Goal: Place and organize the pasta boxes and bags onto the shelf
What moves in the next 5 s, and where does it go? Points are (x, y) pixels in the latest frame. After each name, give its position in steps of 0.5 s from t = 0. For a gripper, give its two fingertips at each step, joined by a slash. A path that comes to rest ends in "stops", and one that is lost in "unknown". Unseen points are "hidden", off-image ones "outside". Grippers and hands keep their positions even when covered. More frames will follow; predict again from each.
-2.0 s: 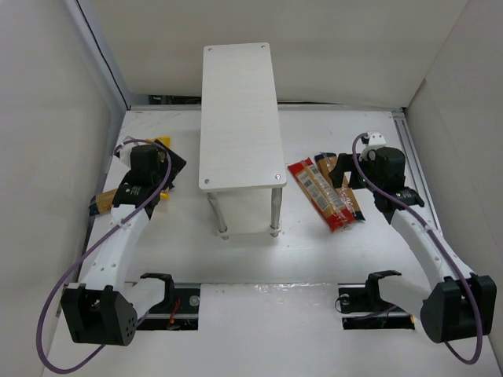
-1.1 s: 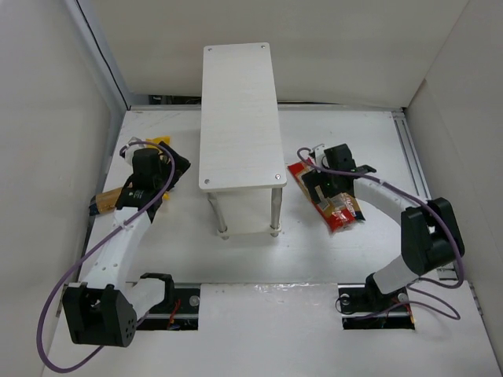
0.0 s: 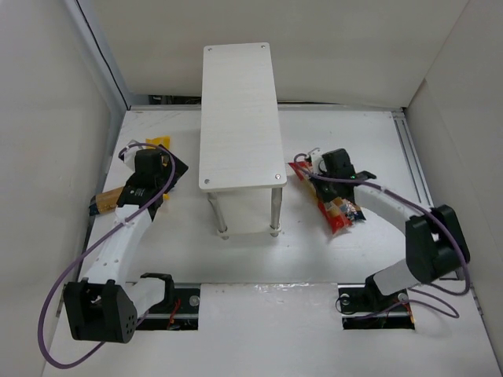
red spaghetti bag: (320, 196) (278, 171) (259, 181) (258, 192) stops
yellow spaghetti bag: (158, 168) (158, 168) (158, 168) (158, 168) (158, 168) (158, 168) (158, 165) (161, 160) (172, 137) (190, 139) (214, 149)
robot's left gripper: (162, 185)/(182, 165) (162, 185)/(182, 164) (161, 184)/(181, 163) (157, 186)/(177, 165) (142, 163)/(167, 154) (145, 173)/(170, 169) (149, 169)/(171, 165) (162, 160)/(166, 159) (174, 124)/(179, 125) (189, 146)/(193, 147) (221, 152)/(225, 154)
robot's right gripper: (319, 195)/(321, 193) (281, 170)/(281, 167) (259, 182)/(259, 176) (268, 182)/(271, 162) (308, 166)/(322, 153) (307, 168)/(321, 154) (307, 167)/(320, 153) (310, 166)/(324, 151) stops

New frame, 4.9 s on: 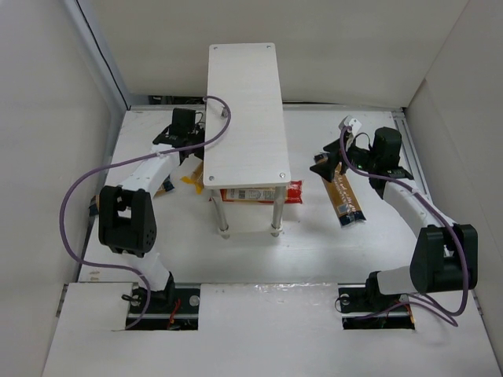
yellow spaghetti bag: (211, 149) (227, 147) (231, 149) (231, 152) (231, 152) (231, 153) (242, 153) (255, 155) (261, 157) stops
robot's left gripper: (219, 153)/(223, 155) (231, 146)/(233, 149) (228, 149)/(245, 163) (198, 130)/(222, 134) (163, 167)/(185, 155) (155, 165)/(178, 152) (151, 170)/(173, 153) (147, 196)/(160, 171) (140, 208)/(143, 182) (140, 194)/(137, 169) (145, 212)/(142, 187)
robot's right gripper: (310, 167)/(323, 149) (310, 169)/(322, 151) (309, 169)/(321, 152) (286, 151)/(302, 140) (264, 146)/(279, 137) (269, 145)/(269, 145) (288, 154)/(288, 154) (283, 161)/(300, 156) (310, 151)/(329, 146) (319, 152)/(339, 148) (318, 154)/(338, 150)

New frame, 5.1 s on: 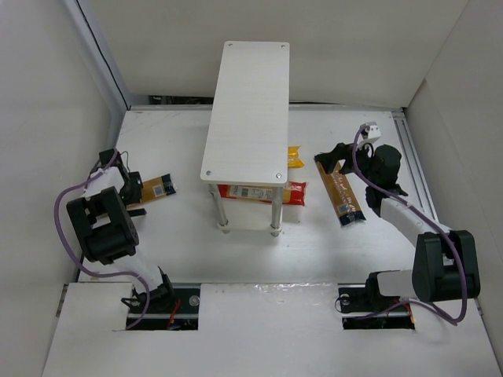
brown spaghetti bag with navy ends: (133, 196) (131, 194) (129, 189) (143, 135) (164, 66) (236, 60) (256, 73) (260, 89) (261, 103) stops
robot's left gripper: (144, 213)/(141, 189) (142, 209)/(138, 185) (136, 188)/(136, 185) (132, 139)/(135, 135) (170, 73)/(175, 74) (227, 71)/(230, 75) (256, 78)/(258, 83) (249, 90)/(251, 100) (228, 73)/(247, 108) (227, 93)/(229, 93) (221, 125)/(222, 124)
robot's right gripper: (318, 155)/(338, 150) (317, 158)/(336, 154) (315, 160)/(334, 156) (315, 161)/(334, 154) (317, 161)/(336, 150) (335, 155)/(360, 145) (344, 161)/(370, 154) (343, 164)/(369, 157) (341, 165)/(366, 159) (335, 166)/(359, 160) (335, 169)/(358, 163)

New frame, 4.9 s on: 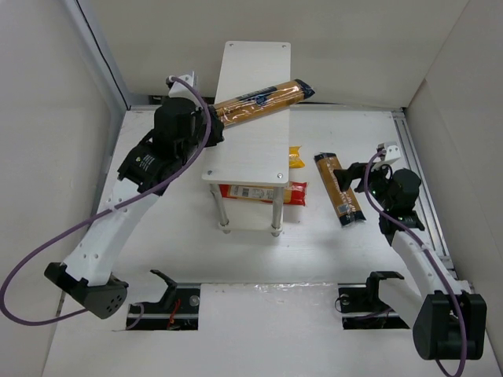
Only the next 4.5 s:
brown spaghetti bag with navy ends: (261, 103) (263, 97) (261, 90) stops
brown spaghetti bag with navy ends: (340, 189) (340, 189) (340, 189) (340, 189) (340, 189) (342, 160) (340, 102) (267, 108) (256, 120) (250, 126)
robot's left gripper: (222, 123)/(223, 123) (220, 109)/(221, 108) (218, 91)/(219, 91) (159, 134)/(191, 121) (144, 180)/(167, 159) (139, 175)/(160, 152) (147, 185)/(168, 163) (152, 185)/(172, 163) stops
robot's right gripper: (335, 169)/(358, 163) (335, 169)/(358, 164) (338, 171)/(362, 166) (329, 185)/(350, 180) (328, 192)/(349, 186) (342, 190)/(347, 189) (371, 109)/(380, 104) (255, 123)/(258, 114) (251, 128)/(267, 95) (333, 101)/(368, 86)

